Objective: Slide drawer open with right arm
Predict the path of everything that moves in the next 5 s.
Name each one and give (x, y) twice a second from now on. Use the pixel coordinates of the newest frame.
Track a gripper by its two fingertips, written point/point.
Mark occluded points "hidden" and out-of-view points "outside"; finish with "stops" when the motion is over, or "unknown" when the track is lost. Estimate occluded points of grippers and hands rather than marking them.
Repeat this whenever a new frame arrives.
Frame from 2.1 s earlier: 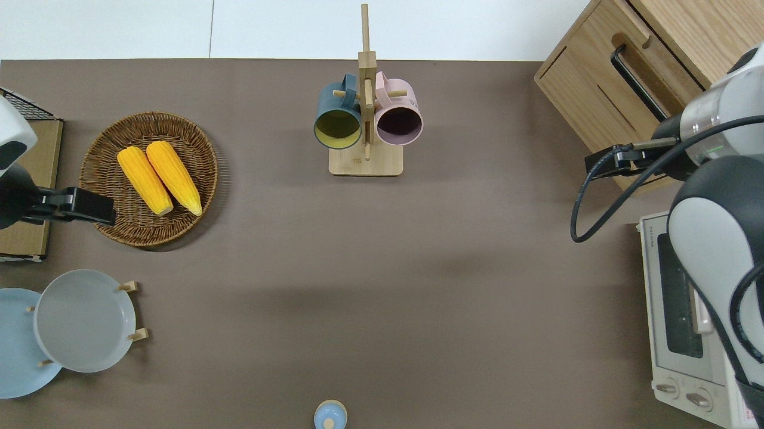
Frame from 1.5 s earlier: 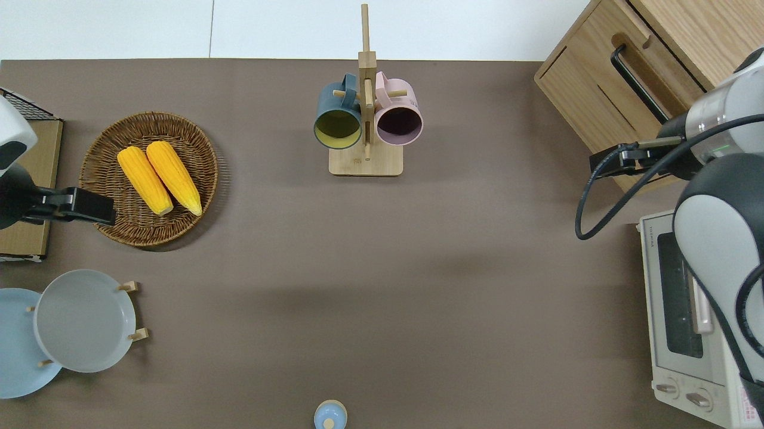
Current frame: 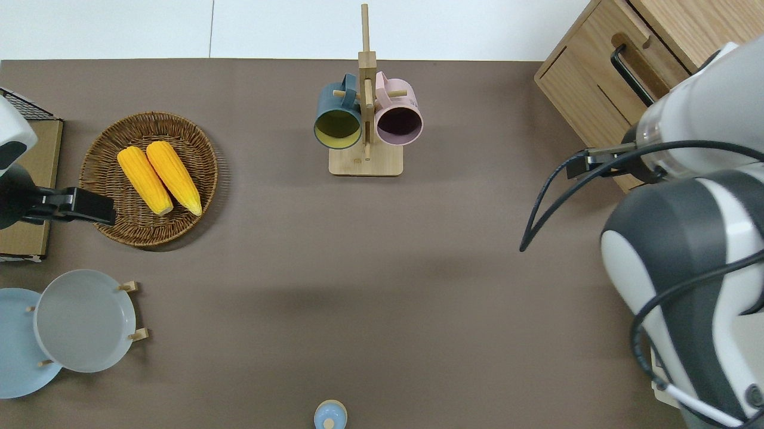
robot's right gripper: (651, 165)/(585, 171) (615, 165)/(547, 173) (597, 161)/(533, 175) (605, 147)/(550, 167) (612, 130)/(567, 155) (614, 120)/(577, 147) (625, 93)/(599, 124) (650, 74)/(623, 106) (668, 74)/(636, 103) (669, 78)/(641, 99) (664, 84)/(656, 88)

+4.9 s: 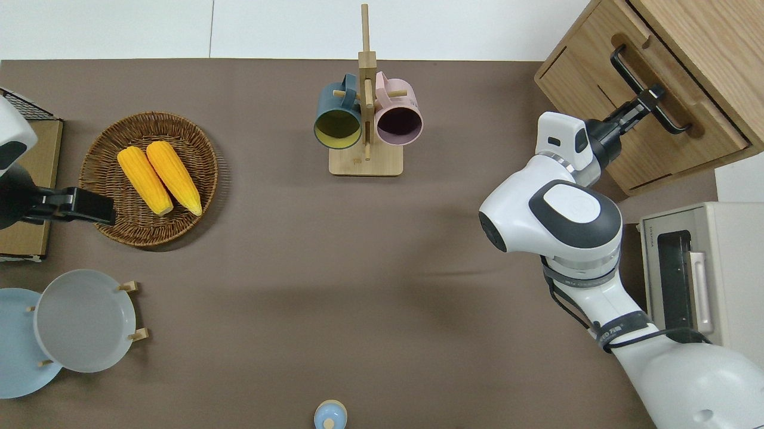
wooden drawer with black handle: (726, 45) (718, 50) (695, 66) (667, 85) (630, 110) (611, 124) (606, 129) stops
small green packet: hidden hidden hidden (632, 123) (597, 145) (579, 160) (574, 164) stops
robot's right gripper: (664, 83)/(656, 89) (661, 84)/(654, 89) (634, 103)/(627, 107) (598, 129)/(592, 132) (564, 152)/(559, 156) (543, 169)/(538, 172) (539, 174)/(535, 177) (535, 177)/(530, 180) (535, 176)/(516, 190) (529, 172)/(506, 187) (493, 182)/(468, 197)

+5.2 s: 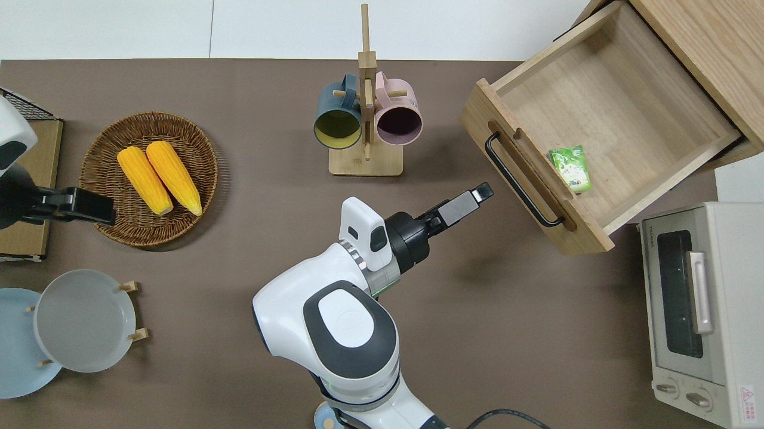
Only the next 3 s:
robot's right gripper: (491, 188)/(461, 203) (521, 197)/(467, 211) (602, 208)/(527, 213) (694, 188)/(625, 188) (708, 181)/(643, 187) (701, 176)/(639, 183) (690, 174)/(629, 181)

